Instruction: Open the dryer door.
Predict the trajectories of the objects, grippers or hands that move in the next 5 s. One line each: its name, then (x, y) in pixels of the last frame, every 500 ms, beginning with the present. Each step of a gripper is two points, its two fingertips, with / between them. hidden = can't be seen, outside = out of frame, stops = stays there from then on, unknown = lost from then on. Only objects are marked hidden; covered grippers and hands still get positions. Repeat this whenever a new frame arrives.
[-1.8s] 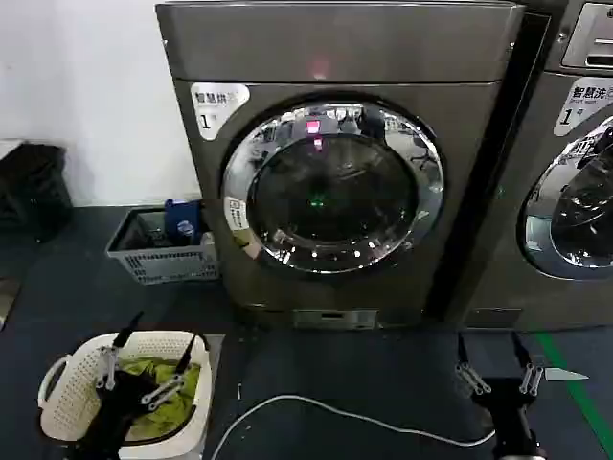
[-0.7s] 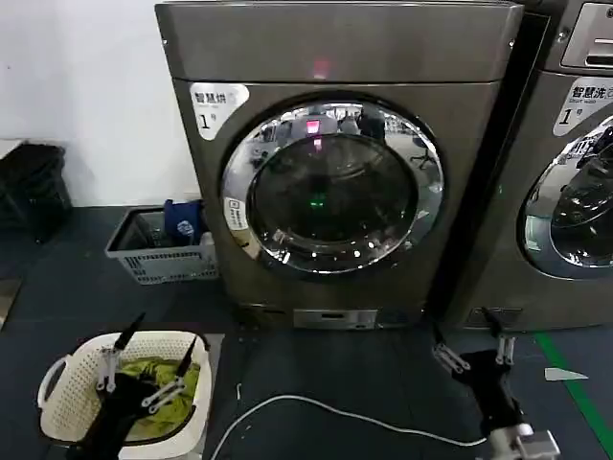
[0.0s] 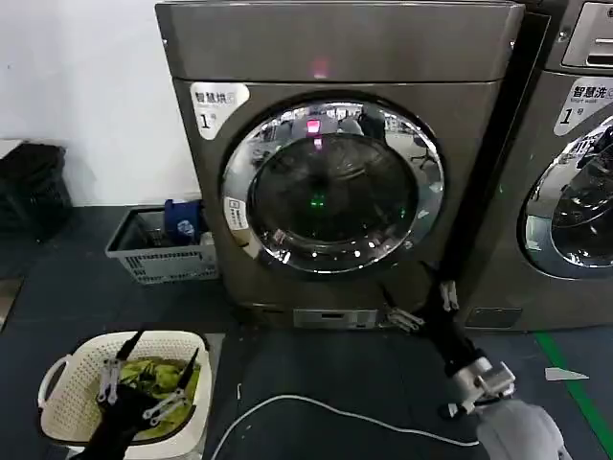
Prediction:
round chrome-rimmed dryer door: (332, 188) (332, 188) (332, 188) (332, 188) (332, 188) (332, 188) (331, 189) (330, 189) (328, 192) (327, 202) (332, 216)
left gripper: (145, 327)/(198, 348) (147, 331)/(199, 353) (147, 334)/(198, 357) (146, 337)/(197, 361) (146, 337)/(196, 361) (146, 336)/(196, 360) (144, 337)/(195, 361) (143, 338)/(194, 361) (133, 337)/(186, 356) (112, 324)/(167, 337) (118, 300)/(170, 312)
right gripper: (379, 282)/(422, 262) (347, 273)/(385, 246) (313, 260)/(348, 233) (280, 246)/(312, 219) (261, 238)/(293, 211) (246, 231)/(278, 204) (236, 232)/(266, 202) (226, 233)/(254, 200) (217, 244)/(244, 205) (218, 272)/(242, 226) (238, 305)/(252, 252)

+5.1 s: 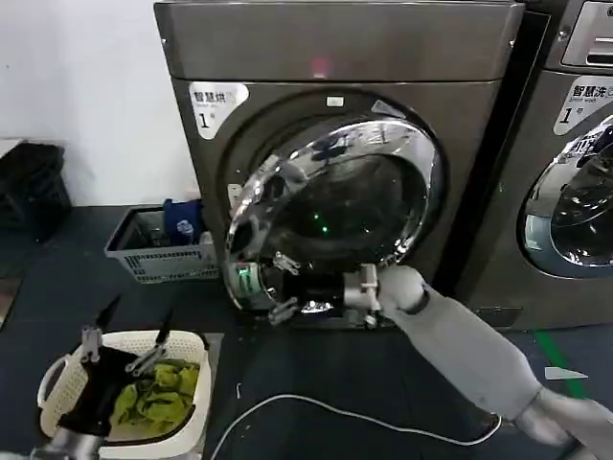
round chrome-rimmed dryer door: (332, 218) (348, 241) (355, 250) (370, 260) (394, 271) (418, 281) (478, 294) (529, 281) (547, 267) (554, 262) (555, 260)
left gripper: (120, 295)/(172, 308) (138, 276)/(188, 291) (183, 265)/(227, 289) (230, 258)/(270, 289) (279, 258)/(319, 294) (328, 257)/(367, 298) (390, 253)/(425, 300) (461, 258)/(486, 302) (463, 248)/(485, 295) (446, 238)/(467, 285) (463, 254)/(483, 302)
right gripper: (242, 311)/(254, 257) (287, 361)/(285, 291) (347, 342)/(353, 281) (383, 330)/(394, 275) outside outside outside outside outside outside outside

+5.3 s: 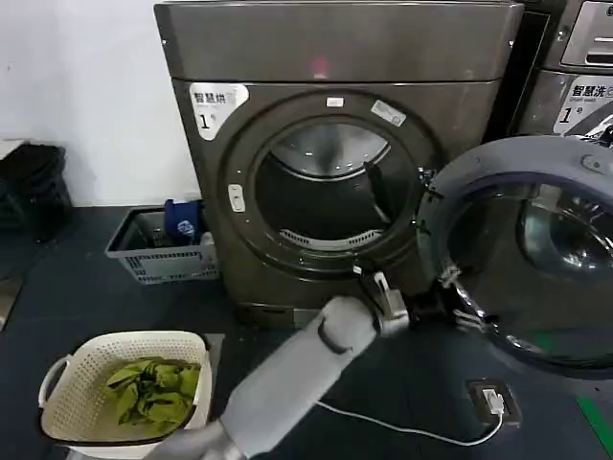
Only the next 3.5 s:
left gripper: (481, 268)/(499, 319) (450, 303)/(474, 358) (330, 323)/(344, 374) (236, 354)/(227, 393) (171, 378)/(164, 400) (157, 379)/(150, 397) (156, 379)/(149, 394) (154, 379)/(151, 386)

